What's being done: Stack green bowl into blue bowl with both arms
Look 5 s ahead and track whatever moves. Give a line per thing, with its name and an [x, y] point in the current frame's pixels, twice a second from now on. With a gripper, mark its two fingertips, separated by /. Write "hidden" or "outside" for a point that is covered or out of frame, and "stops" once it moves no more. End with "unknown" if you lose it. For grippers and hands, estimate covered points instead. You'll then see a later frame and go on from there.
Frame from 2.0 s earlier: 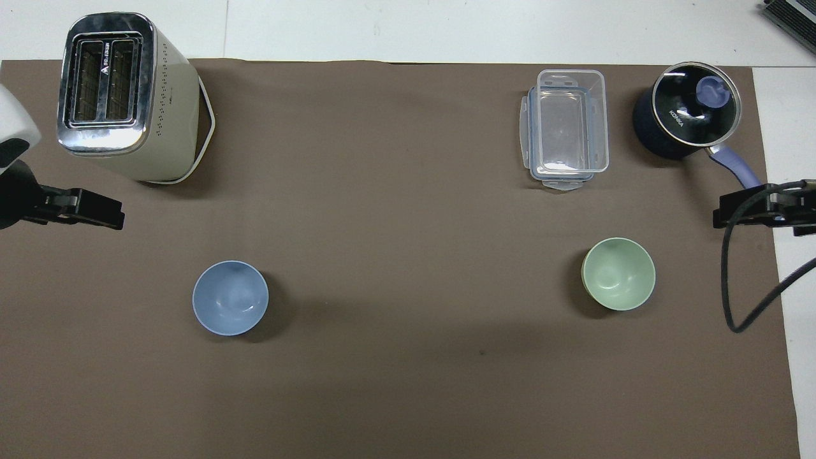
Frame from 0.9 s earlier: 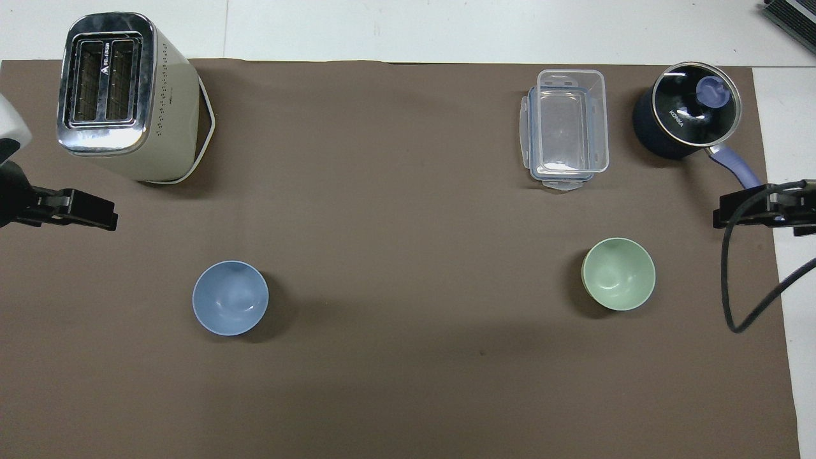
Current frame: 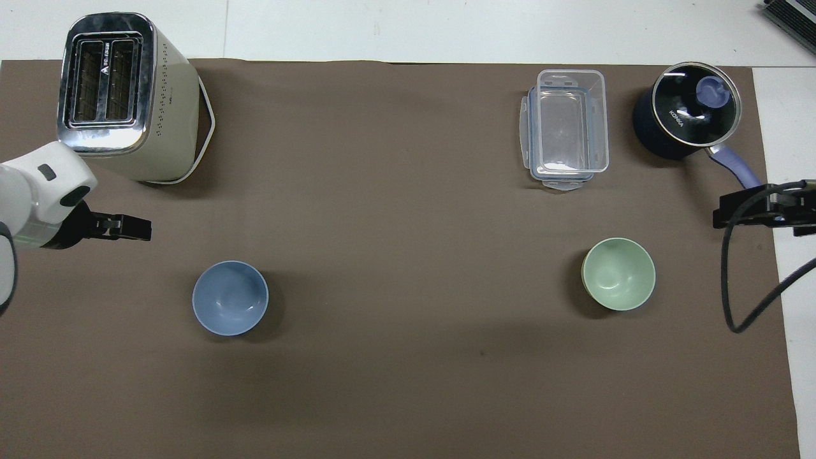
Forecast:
blue bowl: [231, 298] [231, 298] [227, 291] [225, 282] [233, 267] [262, 262] [339, 279] [381, 305] [380, 316] stops
robot's left gripper: [147, 234]/[91, 232] [189, 256]/[141, 254] [215, 268]/[181, 266] [200, 264]/[197, 264] [190, 253]/[187, 253] [225, 251]/[222, 251] [318, 275]/[316, 275] [348, 291]/[344, 291] [332, 254]/[293, 255] [244, 212]/[191, 215] [178, 210]/[116, 208]

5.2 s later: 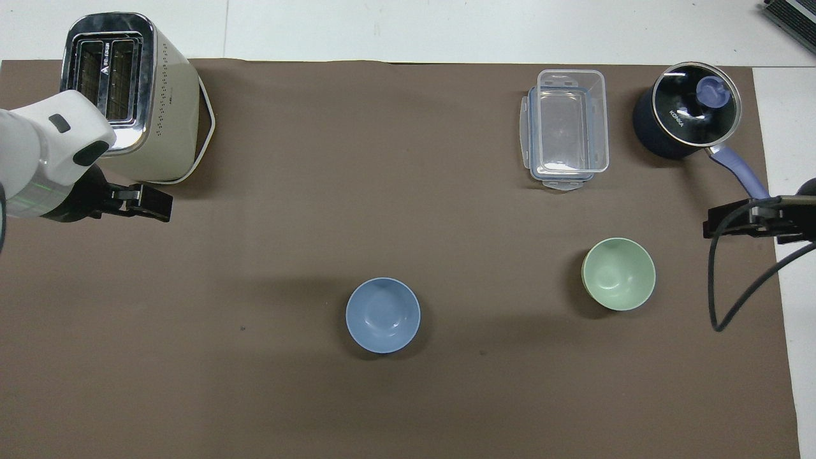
green bowl: [618, 274] [618, 274] [618, 274] [618, 274] [618, 274] [617, 274] [604, 275] [502, 278] [415, 301] [394, 305] [388, 315]
robot's left gripper: [165, 215]/[101, 212] [132, 214]/[63, 213] stops
robot's right gripper: [776, 233]/[706, 229] [716, 270]/[660, 266] [690, 284]/[642, 282] [675, 284]/[631, 282] [669, 281]/[637, 280] [657, 278]/[656, 278] [639, 269]/[637, 270] [537, 279]/[534, 279] [457, 299]/[455, 299] [435, 307]/[433, 307] [423, 320]/[421, 320]

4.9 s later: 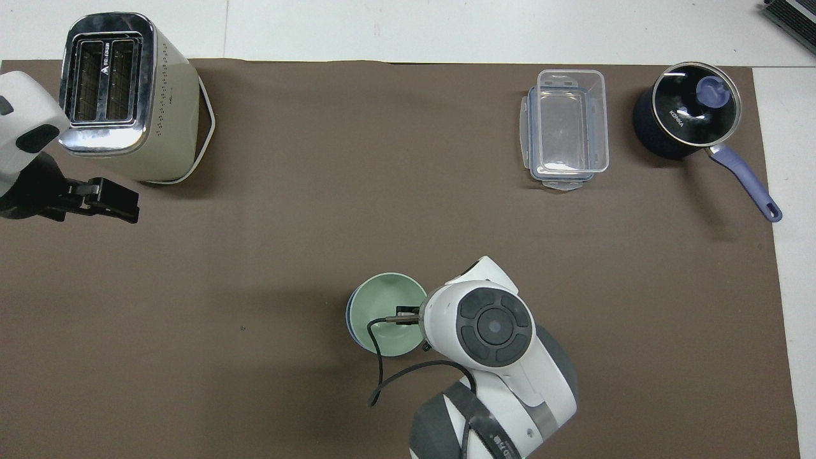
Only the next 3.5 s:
robot's right gripper: [423, 320]/[421, 320] [423, 318]/[421, 318] [420, 315]/[418, 315] [449, 309]/[410, 307] [538, 280]/[487, 272] [703, 217]/[640, 208] [774, 183]/[702, 170] [798, 193]/[719, 185]

